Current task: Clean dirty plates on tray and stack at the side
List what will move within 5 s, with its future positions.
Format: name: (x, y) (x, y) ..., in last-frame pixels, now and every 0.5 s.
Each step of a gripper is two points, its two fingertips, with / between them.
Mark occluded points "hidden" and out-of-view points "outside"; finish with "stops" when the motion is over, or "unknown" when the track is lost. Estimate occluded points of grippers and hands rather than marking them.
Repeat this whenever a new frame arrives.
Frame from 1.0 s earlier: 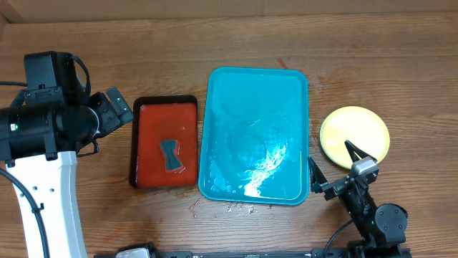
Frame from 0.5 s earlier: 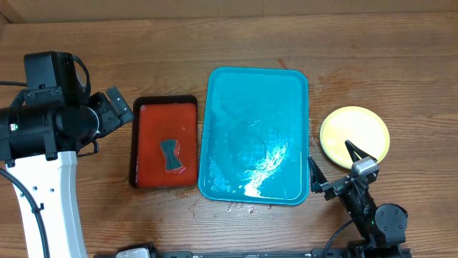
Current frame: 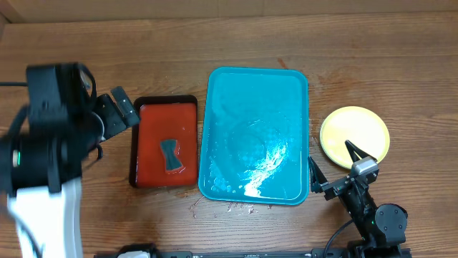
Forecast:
robot's left gripper: (86, 124)/(128, 102) (107, 134)/(146, 122) (121, 149)/(159, 146) (132, 153)/(166, 150) stops

